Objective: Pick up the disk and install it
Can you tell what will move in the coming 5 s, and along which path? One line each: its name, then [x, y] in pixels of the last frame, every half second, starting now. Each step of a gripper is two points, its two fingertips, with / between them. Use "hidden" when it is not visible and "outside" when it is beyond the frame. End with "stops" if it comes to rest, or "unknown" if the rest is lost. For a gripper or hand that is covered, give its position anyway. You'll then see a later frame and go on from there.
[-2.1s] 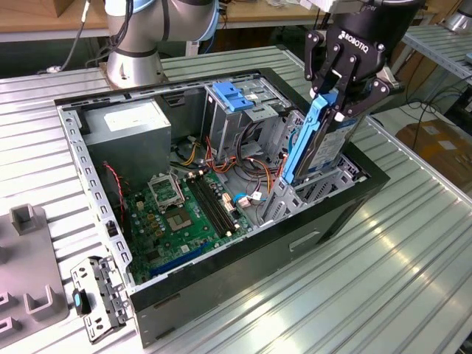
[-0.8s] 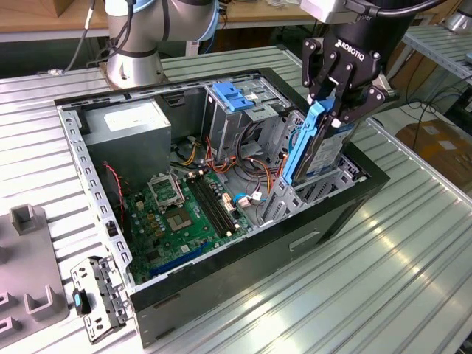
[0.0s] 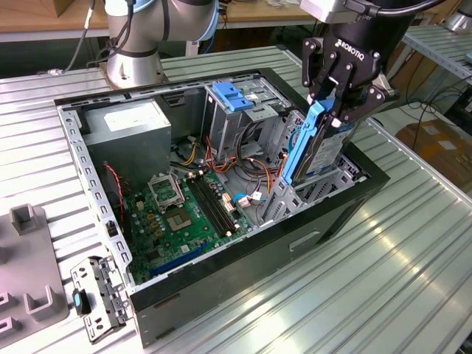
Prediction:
hard disk in blue caddy: [322, 140] [298, 190] stops
gripper: [312, 122]/[325, 134] [310, 122]/[326, 138] [308, 127]/[324, 143] [307, 135]/[320, 148] [311, 147]/[313, 149] [311, 155]/[311, 155] [310, 156]/[310, 156] [310, 156]/[310, 156] [310, 156]/[311, 156] [322, 151]/[322, 151] [335, 145]/[335, 145]

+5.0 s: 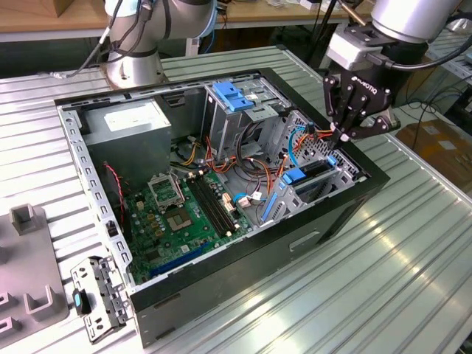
gripper: [335, 145]/[335, 145] [343, 139]/[343, 139] [345, 138]/[345, 138] [343, 133]/[344, 133] [343, 127]/[343, 127] [343, 125]/[343, 125] [342, 126]/[343, 126] [341, 126]/[345, 129] [339, 124]/[350, 130] stops

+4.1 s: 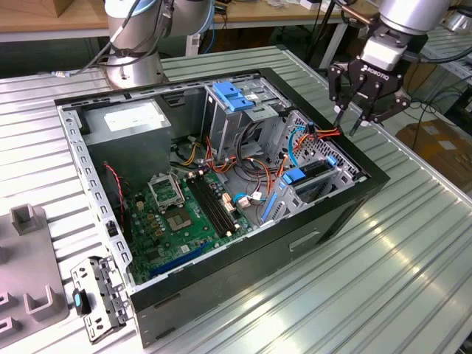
gripper: [340, 124]/[350, 130] [337, 124]/[352, 131] [336, 126]/[351, 132] [335, 127]/[351, 132] [335, 127]/[351, 132] [335, 127]/[351, 131] [335, 128]/[350, 131] [339, 129]/[345, 130] [342, 127]/[345, 128] [337, 129]/[340, 129] [334, 130]/[338, 131]

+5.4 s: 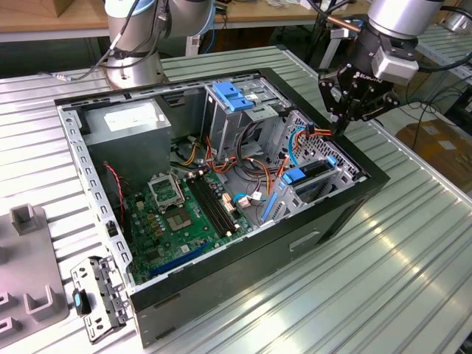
black power connector with orange wires: [333, 133] [332, 134] [330, 135] [329, 136] [327, 137] [326, 138] [325, 138] [323, 139] [321, 141] [320, 142] [318, 144]
gripper: [334, 130]/[338, 131] [334, 131]/[338, 132] [331, 132]/[335, 133] [331, 132]/[334, 134] [331, 133]/[334, 135] [330, 134]/[334, 135] [330, 134]/[333, 136] [326, 136]/[329, 138] [326, 137]/[329, 139] [324, 138]/[327, 140] [320, 140]/[323, 143]

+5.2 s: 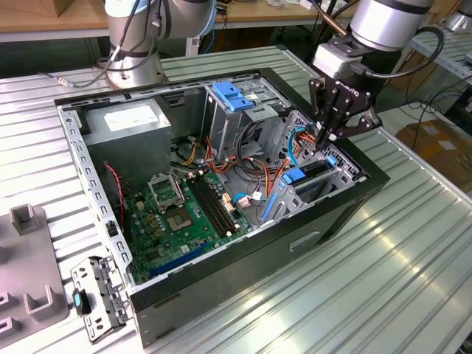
black power connector with orange wires: [317, 145] [316, 149] [316, 152] [316, 154] stops
gripper: [321, 141]/[323, 144] [322, 146]/[325, 148] [320, 149]/[323, 151] [320, 151]/[323, 154] [320, 154]/[323, 156] [320, 156]/[323, 158] [320, 157]/[323, 159] [319, 158]/[322, 160] [319, 159]/[321, 161] [318, 160]/[321, 162] [321, 155]/[323, 158]

